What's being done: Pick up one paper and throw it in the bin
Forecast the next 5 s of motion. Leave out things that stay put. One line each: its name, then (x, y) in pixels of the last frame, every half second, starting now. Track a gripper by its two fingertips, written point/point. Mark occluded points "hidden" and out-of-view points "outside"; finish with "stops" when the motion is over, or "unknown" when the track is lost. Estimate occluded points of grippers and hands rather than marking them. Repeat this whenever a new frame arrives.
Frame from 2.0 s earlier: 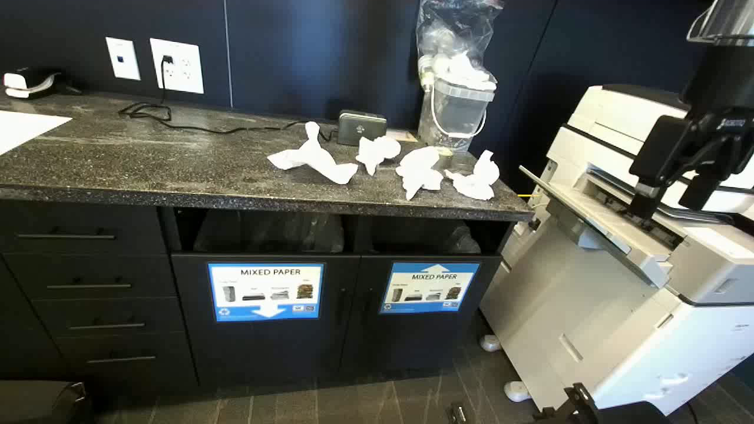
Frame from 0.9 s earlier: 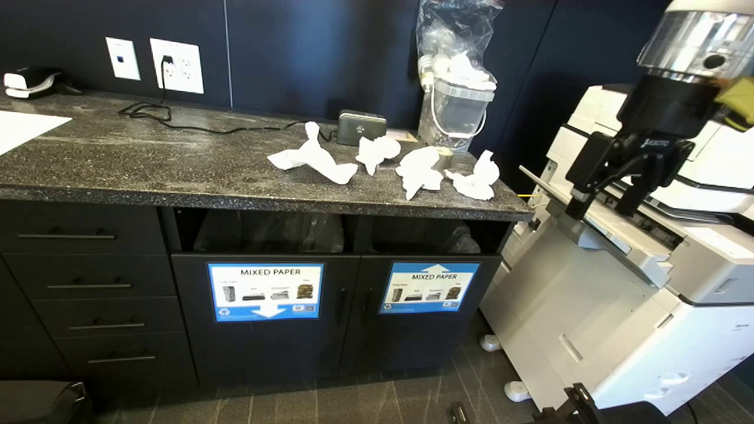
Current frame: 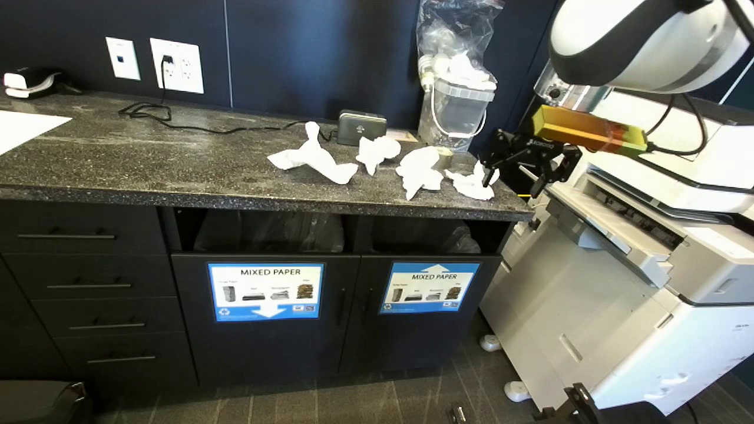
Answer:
gripper: (532, 194)/(487, 185) (512, 177)/(474, 166) (508, 172)/(476, 159) (505, 176)/(476, 163) (505, 177)/(476, 166) (508, 176)/(478, 166) (510, 180)/(480, 171) (511, 181)/(481, 171) (510, 181)/(481, 172) (500, 181)/(489, 177) (497, 181)/(492, 180)

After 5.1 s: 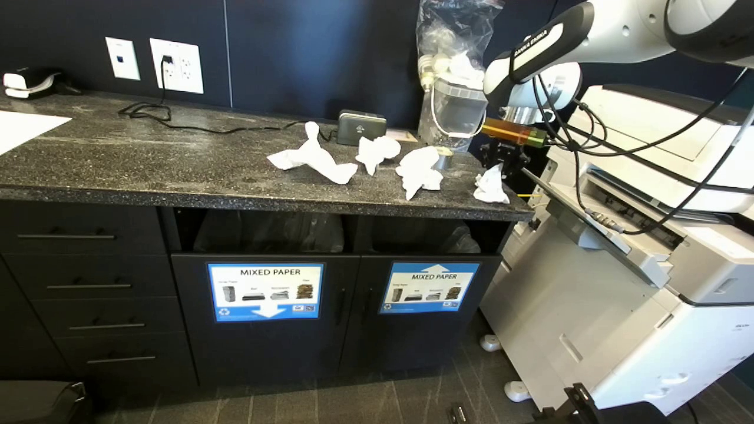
crumpled white paper: (490, 185) (504, 200) (519, 215) (506, 239) (476, 269) (450, 290) (444, 277) (438, 265) (428, 281) (422, 303) (427, 287)
gripper: (498, 183)/(493, 182) (506, 193)/(501, 192) (525, 201)/(520, 200) (521, 230)/(516, 230) (488, 274)/(483, 273) (447, 273)/(442, 272) (426, 264)/(422, 264) (435, 245)/(431, 246) (437, 274)/(433, 276) (425, 302)/(422, 304) (434, 278)/(431, 279)

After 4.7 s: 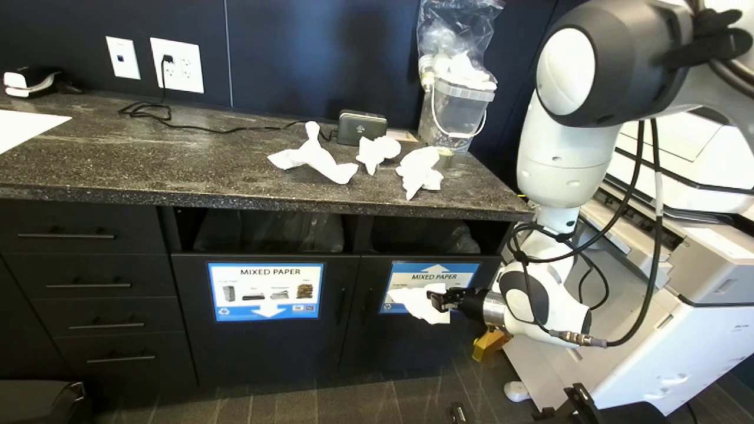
crumpled white paper: (422, 303) (429, 280) (435, 270) (434, 261) (433, 252) (431, 244) (406, 241) (390, 240) (386, 239) (386, 241) hidden
gripper: (429, 295)/(426, 297) (437, 272)/(434, 272) (440, 256)/(437, 256) (439, 241)/(436, 240) (437, 227)/(434, 225) (434, 231)/(431, 230) (402, 233)/(400, 232) (386, 230)/(383, 229) (385, 230)/(383, 228) (388, 230)/(382, 228) (397, 232)/(380, 229)

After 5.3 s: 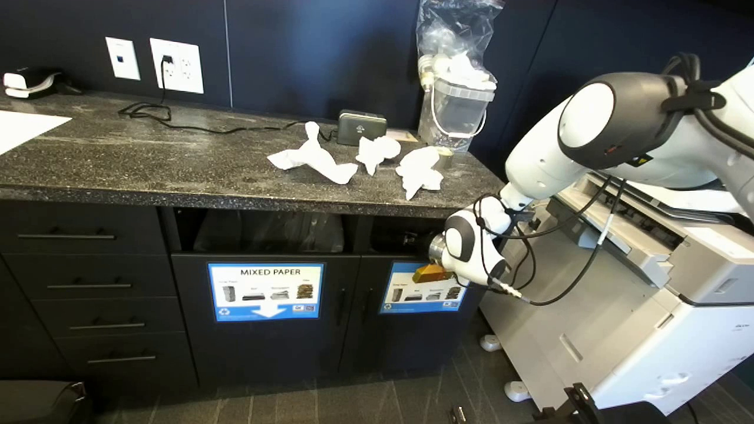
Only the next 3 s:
gripper: (408, 232)/(388, 231) (423, 232)/(402, 234) (448, 226)/(426, 231) (470, 237)/(444, 247) (476, 236)/(445, 254) (492, 187)/(456, 202) (504, 157)/(465, 168)

